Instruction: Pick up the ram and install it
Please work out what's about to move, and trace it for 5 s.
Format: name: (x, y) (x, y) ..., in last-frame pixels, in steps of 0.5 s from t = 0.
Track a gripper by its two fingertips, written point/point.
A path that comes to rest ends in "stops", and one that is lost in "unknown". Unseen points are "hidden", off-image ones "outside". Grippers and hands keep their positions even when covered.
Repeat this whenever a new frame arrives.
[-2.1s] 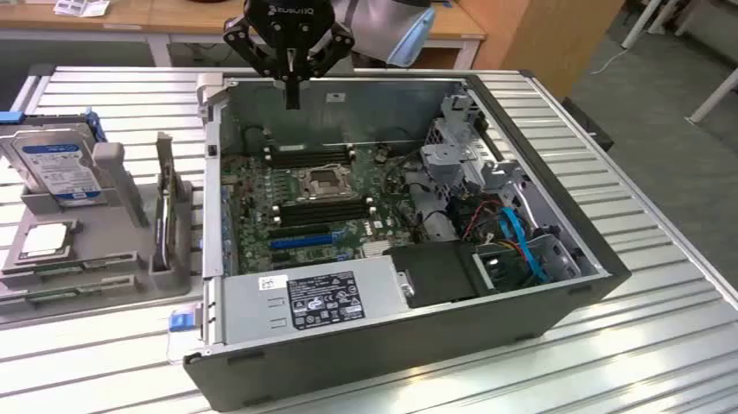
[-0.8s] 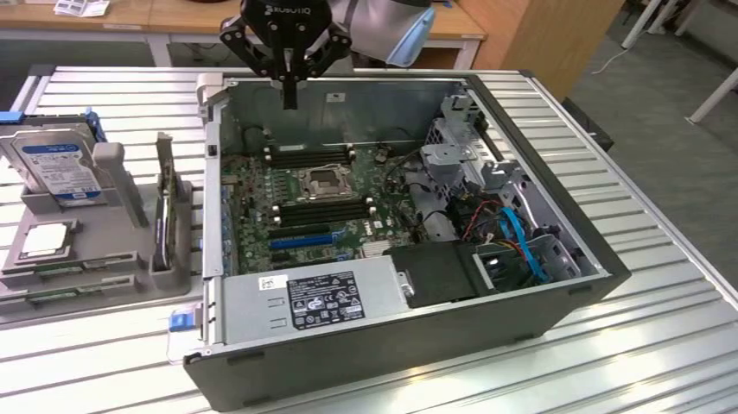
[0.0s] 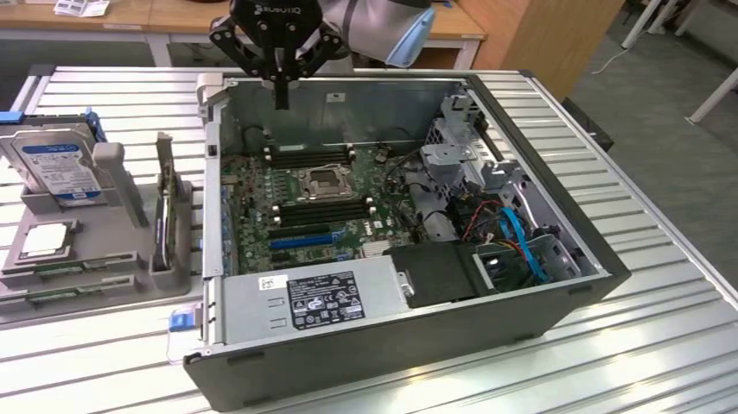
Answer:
black Robotiq gripper: (278, 109)/(286, 109) (273, 109)/(280, 109) (267, 109)/(274, 109) (259, 109)/(268, 109) (250, 110)/(258, 110) (241, 110)/(248, 110) (231, 110)/(239, 110) (222, 110)/(230, 110) (211, 111)/(219, 111) (198, 111)/(207, 111) (184, 112)/(193, 112)

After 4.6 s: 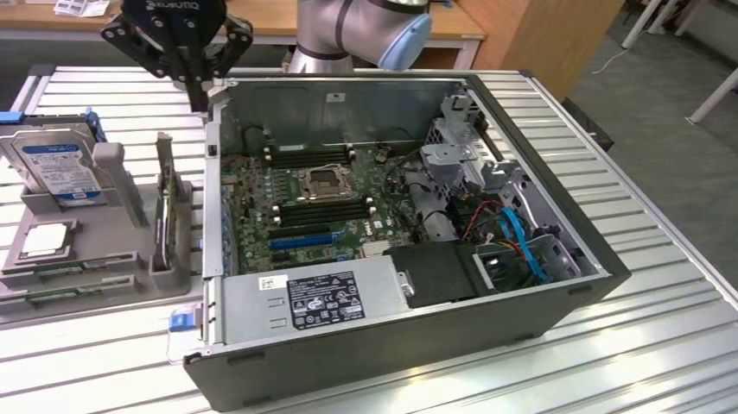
black Robotiq gripper: (196, 112)/(204, 112) (182, 112)/(190, 112) (167, 112)/(176, 112) (153, 112)/(162, 112) (138, 113)/(148, 113) (122, 113)/(131, 113) (105, 114)/(114, 114) (88, 115)/(98, 114) (73, 115)/(83, 114) (58, 116)/(69, 115) (44, 116)/(55, 115)

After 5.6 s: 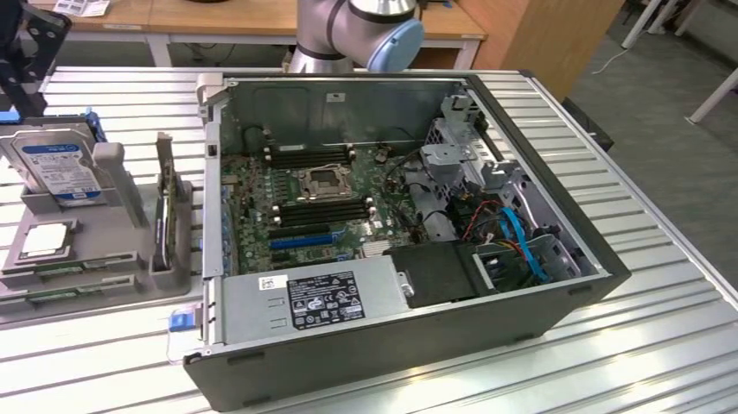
black Robotiq gripper: (26, 116)/(38, 116) (20, 117)/(31, 117) (13, 117)/(24, 117) (6, 117)/(17, 117) (2, 117)/(14, 117) (0, 117)/(10, 117) (0, 118)/(7, 118) (0, 118)/(5, 118) (0, 118)/(2, 118) (0, 119)/(1, 119) outside

